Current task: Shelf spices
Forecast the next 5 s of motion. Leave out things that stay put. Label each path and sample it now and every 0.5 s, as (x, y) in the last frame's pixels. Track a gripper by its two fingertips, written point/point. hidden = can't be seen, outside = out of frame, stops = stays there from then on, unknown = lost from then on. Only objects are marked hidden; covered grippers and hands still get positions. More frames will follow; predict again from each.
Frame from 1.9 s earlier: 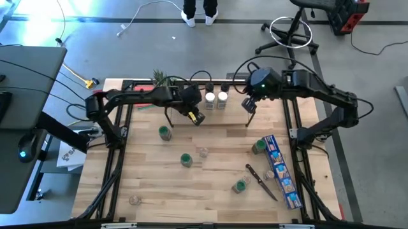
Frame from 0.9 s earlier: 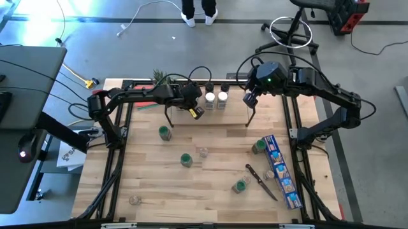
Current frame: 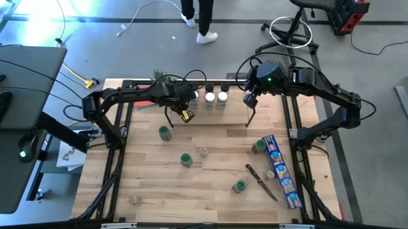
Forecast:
robot's left gripper: (183, 108)/(183, 108) (183, 105)/(183, 105) (183, 107)/(183, 107) (181, 108)/(181, 108) (180, 110)/(180, 110) (178, 109)/(178, 109) (176, 109)/(176, 109) (184, 113)/(184, 113) (158, 140)/(158, 141) (155, 140)/(165, 143) (161, 135)/(171, 138)

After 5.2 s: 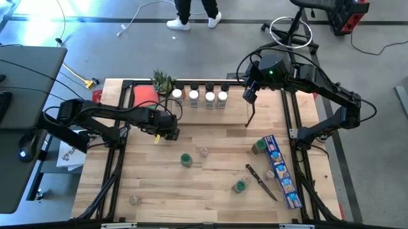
robot's left gripper: (161, 133)/(171, 135) (161, 131)/(171, 132) (167, 135)/(173, 139) (186, 120)/(187, 127) (182, 106)/(180, 113) (179, 103)/(178, 111) (179, 102)/(178, 111) (181, 102)/(180, 110) (182, 103)/(181, 111) (179, 104)/(178, 112) (177, 102)/(177, 110)

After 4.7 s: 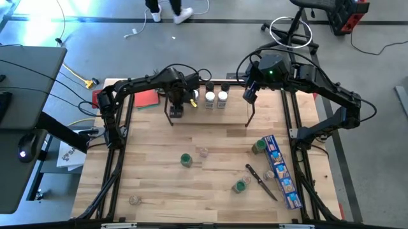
robot's left gripper: (178, 102)/(177, 110) (178, 103)/(177, 111) (179, 104)/(179, 112) (179, 103)/(179, 112) (178, 98)/(179, 108) (176, 96)/(178, 107) (172, 91)/(179, 99) (171, 99)/(177, 109) (164, 106)/(169, 118) (154, 106)/(159, 118) (155, 106)/(161, 117)
robot's right gripper: (242, 78)/(242, 77) (242, 78)/(242, 77) (242, 78)/(242, 77) (242, 78)/(242, 77) (242, 77)/(242, 77) (240, 78)/(240, 78) (235, 87)/(235, 87) (253, 134)/(252, 124) (257, 146)/(254, 131) (264, 153)/(259, 139) (264, 153)/(258, 141)

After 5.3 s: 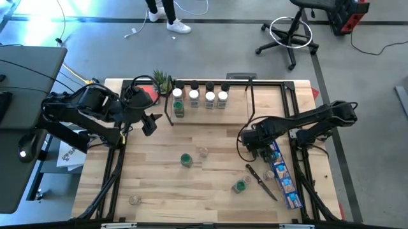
green-lidded spice jar: (259, 147) hidden hidden hidden hidden hidden hidden hidden (193, 110) hidden hidden
robot's right gripper: (262, 152)/(259, 142) (250, 148)/(250, 140) (201, 121)/(203, 114) (197, 117)/(199, 111) (196, 116)/(200, 109) (191, 111)/(195, 102) (198, 116)/(201, 107) (202, 117)/(202, 114) (199, 109)/(199, 108) (200, 119)/(200, 119) (193, 119)/(194, 119)

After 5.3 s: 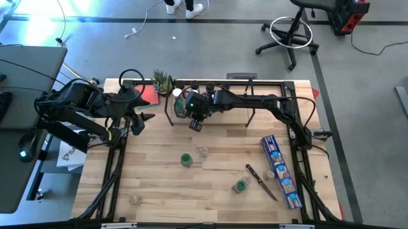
robot's left gripper: (150, 104)/(155, 115) (150, 104)/(155, 115) (150, 104)/(155, 115) (150, 104)/(155, 115) (150, 104)/(155, 115) (149, 100)/(155, 111) (152, 104)/(156, 115) (154, 105)/(158, 117) (156, 108)/(160, 119) (163, 107)/(166, 118) (161, 97)/(162, 109)
robot's right gripper: (194, 116)/(194, 116) (194, 116)/(194, 116) (195, 115)/(195, 114) (197, 114)/(197, 113) (216, 128)/(216, 128) (247, 194)/(245, 189) (242, 198)/(236, 183) (243, 193)/(236, 180) (241, 191)/(234, 179) (237, 179)/(234, 171) (220, 139)/(221, 131)

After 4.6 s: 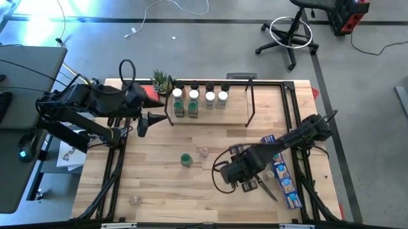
robot's left gripper: (165, 105)/(168, 116) (158, 94)/(159, 106) (152, 91)/(156, 101) stops
robot's right gripper: (239, 174)/(237, 166) (214, 125)/(216, 118) (204, 112)/(206, 105) (206, 115)/(207, 107) (205, 113)/(206, 102) (217, 121)/(219, 110) (208, 126)/(213, 117) (210, 118)/(215, 109) (206, 130)/(210, 122) (206, 120)/(207, 118) (208, 117)/(210, 115)

